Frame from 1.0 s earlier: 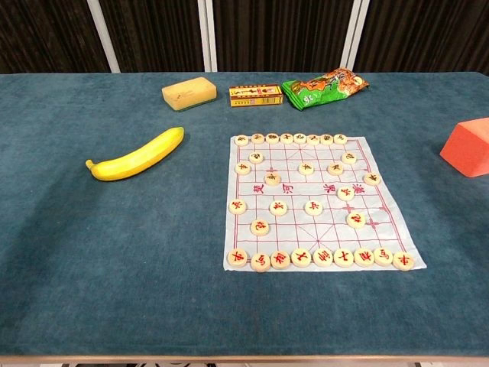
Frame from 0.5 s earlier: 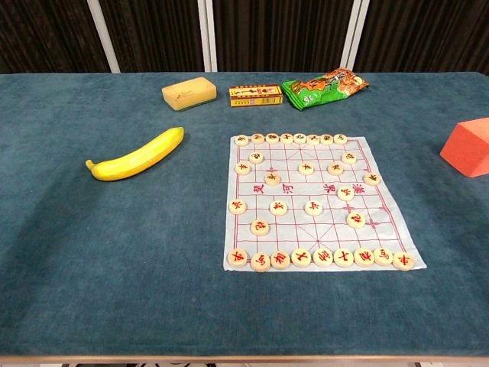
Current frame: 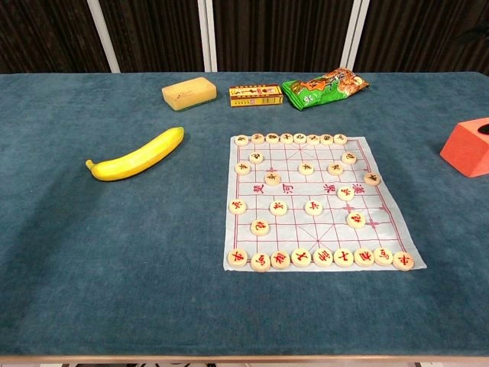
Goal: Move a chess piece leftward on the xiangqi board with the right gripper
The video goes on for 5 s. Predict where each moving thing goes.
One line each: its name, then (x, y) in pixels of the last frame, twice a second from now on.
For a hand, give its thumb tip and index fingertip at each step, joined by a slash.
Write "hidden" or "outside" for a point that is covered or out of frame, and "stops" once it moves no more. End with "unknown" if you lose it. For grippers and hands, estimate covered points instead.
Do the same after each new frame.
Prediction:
round xiangqi piece with red cannon character: (356, 220) (356, 220) (356, 220) (356, 220) (356, 220) (356, 220) (356, 220) (358, 221) (355, 216) (337, 215) (323, 220)
right robot hand: (479, 130)/(454, 41) (394, 188)/(376, 148) (375, 213)/(364, 182) (371, 223)/(360, 194) (362, 227)/(353, 198) (357, 228)/(351, 203) (355, 230)/(351, 209) (355, 230)/(355, 212) (352, 225)/(351, 207) (334, 224)/(334, 206) (320, 229)/(320, 211)

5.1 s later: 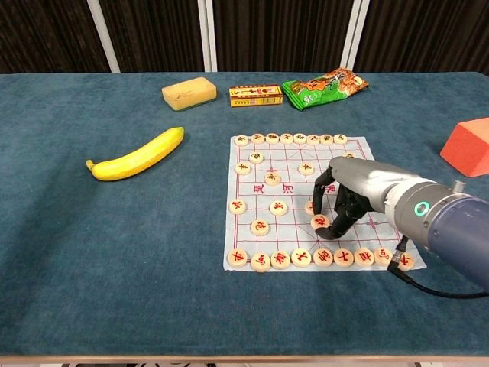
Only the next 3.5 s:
right robot hand: (317, 232)/(317, 213) (312, 231)/(312, 213) (310, 229)/(311, 210) (312, 228)/(313, 209) (312, 225)/(313, 206) (315, 223)/(313, 205) (314, 223)/(308, 193) (316, 192)/(308, 143)

